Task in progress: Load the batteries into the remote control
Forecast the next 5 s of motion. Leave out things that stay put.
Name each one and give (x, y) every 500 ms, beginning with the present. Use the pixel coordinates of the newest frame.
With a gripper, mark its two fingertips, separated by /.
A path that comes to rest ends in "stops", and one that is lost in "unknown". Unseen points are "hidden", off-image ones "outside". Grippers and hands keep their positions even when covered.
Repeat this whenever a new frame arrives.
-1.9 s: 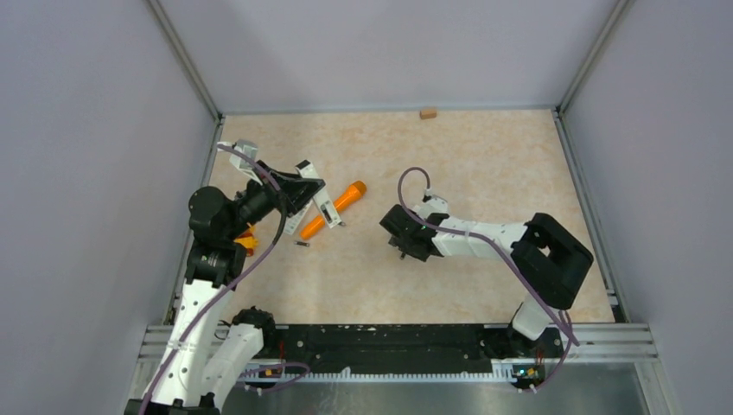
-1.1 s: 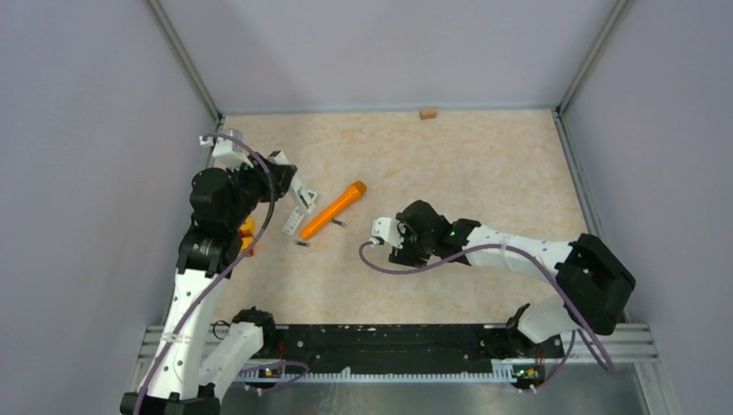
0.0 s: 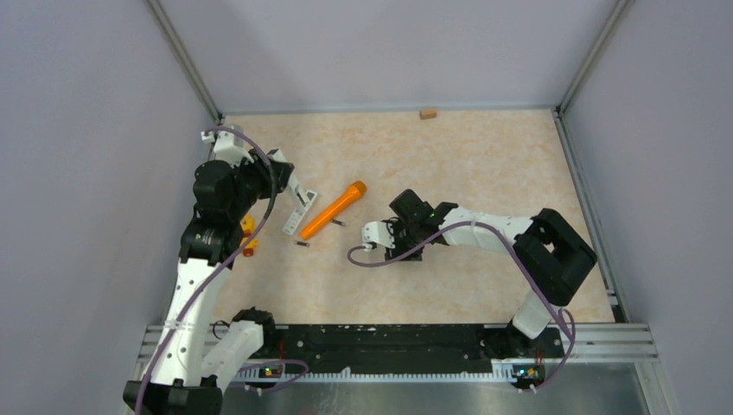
white remote control body: (291, 178) (291, 178) (291, 178) (291, 178) (299, 183) (326, 191) (350, 196) (356, 194) stops
robot's left gripper: (283, 167)/(290, 165) (283, 167)/(291, 165) (283, 167)/(290, 165) (283, 167)/(290, 165) (290, 168)/(296, 166) (330, 182)/(333, 180) (355, 186)/(358, 183) (355, 178)/(357, 175) stops
robot's right gripper: (402, 257)/(400, 239) (401, 254)/(399, 236) (399, 254)/(396, 237) (396, 245)/(396, 244) (388, 231)/(388, 231) (389, 209)/(389, 209) (383, 195)/(384, 195) (375, 215)/(376, 214) (371, 213)/(372, 212) (369, 212)/(376, 209) (366, 206)/(373, 204)

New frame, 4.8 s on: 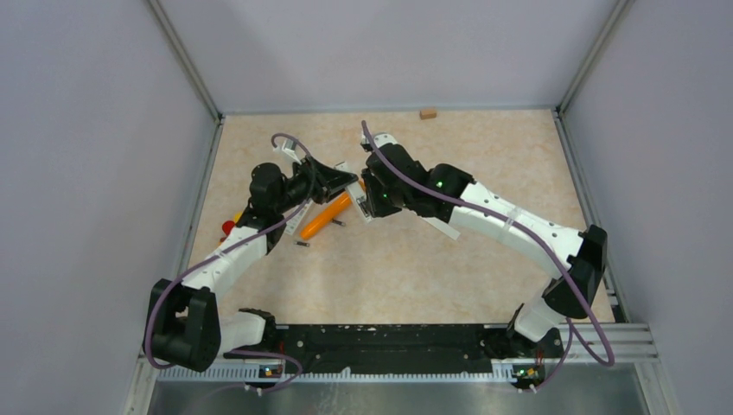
white remote control body: (356, 193) (355, 191) (355, 186) (352, 175) (350, 171) (350, 170) (352, 172) (354, 176) (355, 179) (352, 187) (344, 190)
small black battery: (364, 207) (364, 205) (366, 200) (363, 188) (362, 182) (361, 182) (362, 185) (363, 191) (363, 196) (360, 205) hidden
robot's left gripper: (355, 180)/(357, 176) (355, 179)/(356, 175) (354, 175)/(355, 170) (353, 164)/(351, 158) (351, 159)/(349, 153) (351, 157)/(349, 151) (351, 159)/(349, 153) (353, 164)/(352, 158) (354, 164)/(353, 159) (351, 173)/(353, 171) (343, 177)/(346, 174)
robot's right gripper: (367, 207)/(372, 205) (363, 204)/(377, 201) (374, 198)/(399, 199) (365, 185)/(380, 192) (368, 181)/(374, 189) (369, 182)/(371, 188) (364, 182)/(370, 195) (365, 184)/(370, 191) (364, 187)/(373, 194) (372, 191)/(390, 186) (333, 206)/(355, 191)

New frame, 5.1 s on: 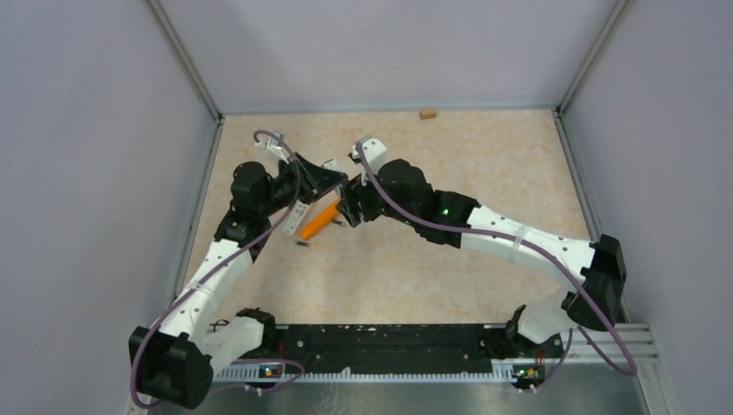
white remote control body: (341, 190) (344, 197) (363, 233) (385, 263) (390, 270) stops
robot's left gripper: (343, 178)/(346, 175) (337, 182)/(345, 176) (284, 198)/(308, 182) (282, 202)/(307, 187) stops
robot's right gripper: (337, 206)/(357, 191) (343, 204)/(351, 198) (375, 251)/(378, 242) (394, 269)/(394, 260) (398, 279)/(399, 263) (391, 240)/(404, 220) (408, 237)/(409, 236) (408, 269)/(408, 269) (414, 272)/(415, 271) (414, 271)/(414, 271) (410, 220)/(435, 208)

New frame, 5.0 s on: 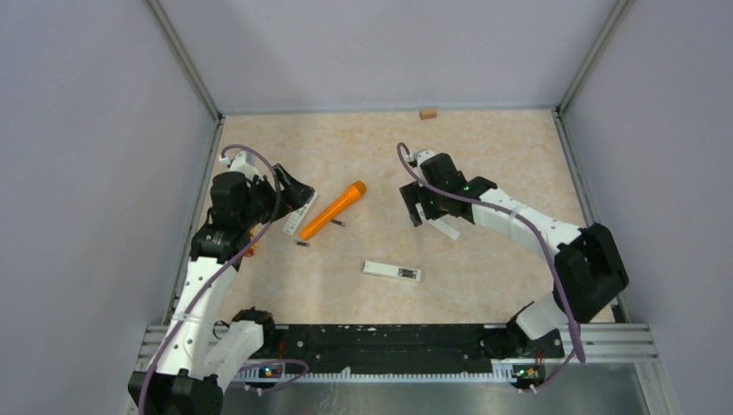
white battery cover: (435, 222) (435, 222) (433, 224) (428, 228) (422, 231) (405, 235) (394, 241) (391, 241) (391, 232) (391, 223) (392, 215)
robot's left gripper: (286, 202)/(311, 189) (280, 202)/(307, 190) (283, 202)/(310, 191) (309, 208)/(329, 196) (329, 217)/(346, 205) (354, 229)/(370, 218) (366, 229)/(376, 220) (373, 228)/(374, 227) (371, 220)/(371, 220) (370, 205)/(370, 205) (371, 201)/(371, 201)
robot's right gripper: (412, 217)/(437, 205) (428, 225)/(444, 213) (428, 222)/(434, 217) (428, 224)/(433, 219) (413, 229)/(417, 223) (396, 236)/(399, 230) (386, 243)/(388, 236) (383, 242)/(386, 236) (387, 237)/(405, 220) (403, 224)/(421, 232) (407, 210)/(413, 215)

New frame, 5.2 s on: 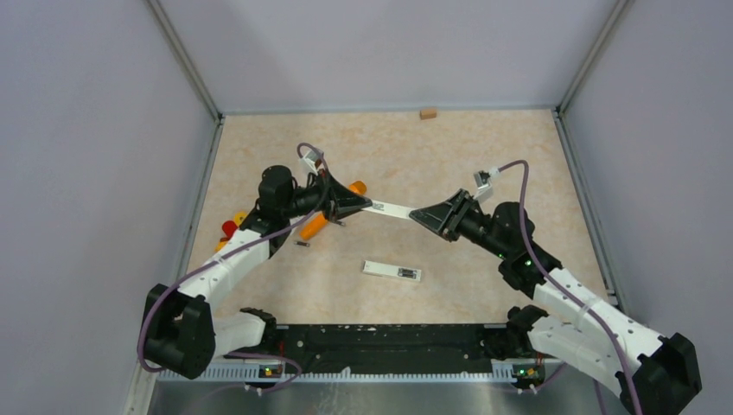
white battery cover: (393, 211) (394, 213) (393, 212) (391, 211) (391, 210) (391, 218) (391, 239) (392, 260) (393, 264) (393, 268) (392, 270)
robot's left gripper: (371, 202)/(371, 202) (370, 202)/(370, 201) (370, 201)/(370, 201) (369, 198)/(369, 198) (369, 199)/(369, 199) (359, 217)/(370, 202) (348, 250)/(363, 240) (347, 262)/(361, 254) (350, 263)/(362, 257) (353, 265)/(365, 259) (355, 270)/(367, 265)
robot's right gripper: (411, 212)/(414, 214) (413, 213)/(418, 218) (413, 213)/(416, 216) (412, 220)/(413, 221) (413, 214)/(415, 219) (415, 221)/(415, 221) (415, 259)/(416, 259) (407, 262)/(407, 262) (407, 266)/(408, 266) (411, 271)/(412, 272) (412, 275)/(413, 276)

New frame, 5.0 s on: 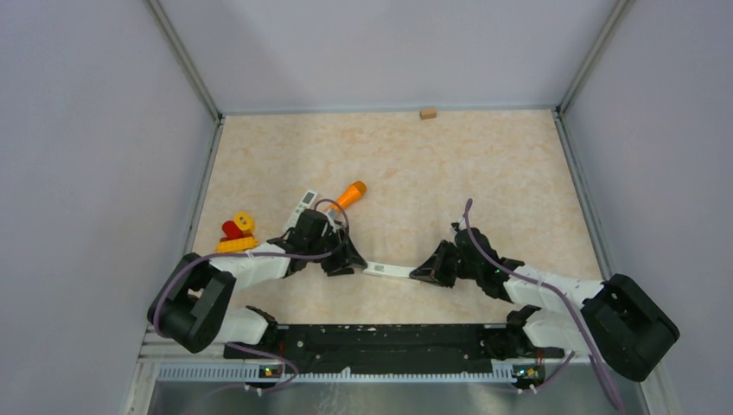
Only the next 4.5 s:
robot's left gripper: (355, 270)/(367, 265) (364, 269)/(373, 265) (369, 270)/(375, 267) stops
robot's right gripper: (412, 275)/(413, 276) (413, 275)/(414, 275) (417, 276)/(423, 281) (424, 275)/(436, 282) (424, 272)/(439, 279) (427, 274)/(432, 276) (422, 274)/(427, 276) (419, 271)/(424, 272) (416, 270)/(422, 271) (410, 267)/(433, 270)

